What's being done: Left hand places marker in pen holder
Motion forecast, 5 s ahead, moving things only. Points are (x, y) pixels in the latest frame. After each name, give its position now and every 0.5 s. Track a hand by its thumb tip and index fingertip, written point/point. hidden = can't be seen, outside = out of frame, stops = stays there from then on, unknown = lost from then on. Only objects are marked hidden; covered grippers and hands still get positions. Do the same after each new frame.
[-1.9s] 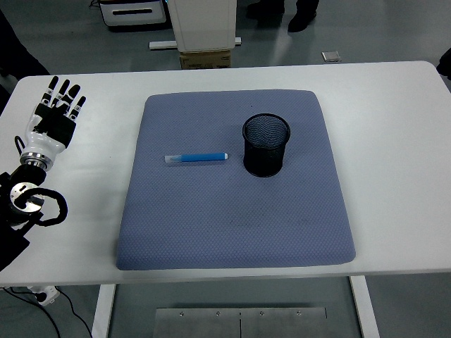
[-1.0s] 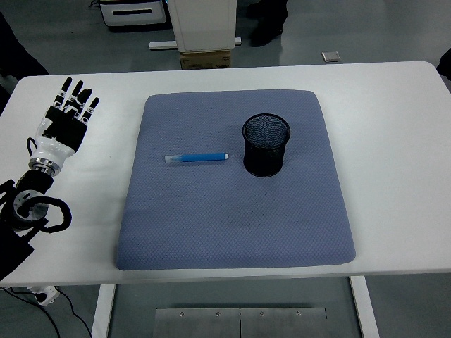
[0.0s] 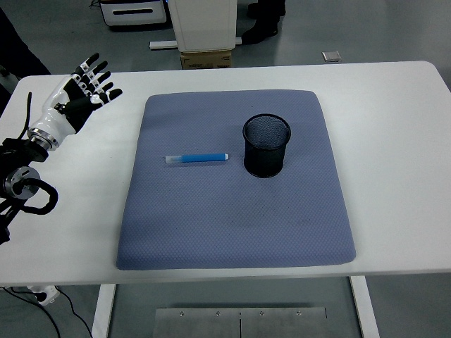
black and white robot hand: (121, 92)/(97, 54) (146, 120)/(135, 67) (170, 164)/(181, 106) (181, 174)/(206, 119) (184, 181)/(213, 130) (191, 182)/(218, 140) (196, 177)/(221, 148) (195, 170)/(214, 151) (196, 166)/(211, 155) (196, 164)/(207, 158) (196, 160)/(206, 156)

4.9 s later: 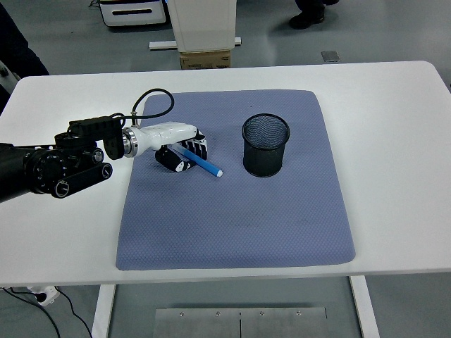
blue marker: (197, 160) (200, 144) (207, 119) (228, 85) (263, 74) (285, 82) (286, 88) (283, 94) (282, 100) (283, 101) (276, 133)
black and white robot hand: (195, 163)/(205, 158) (198, 147)/(208, 142) (204, 123)/(214, 116) (225, 90)/(235, 81) (261, 79)/(269, 69) (282, 87)/(290, 76) (282, 94)/(290, 81) (280, 101)/(286, 87) (279, 108)/(285, 93) (280, 108)/(286, 94) (283, 118)/(282, 80)

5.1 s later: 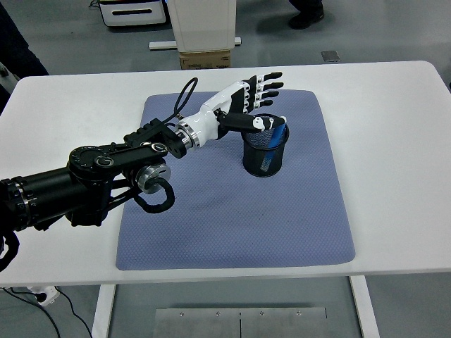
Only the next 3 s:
blue marker: (273, 144) (264, 141) stops
black and white robot hand: (284, 120)/(281, 74) (274, 101)/(264, 47) (221, 85)/(204, 32) (158, 80)/(132, 40) (123, 89)/(94, 64) (110, 96)/(81, 77) (110, 99)/(81, 80)

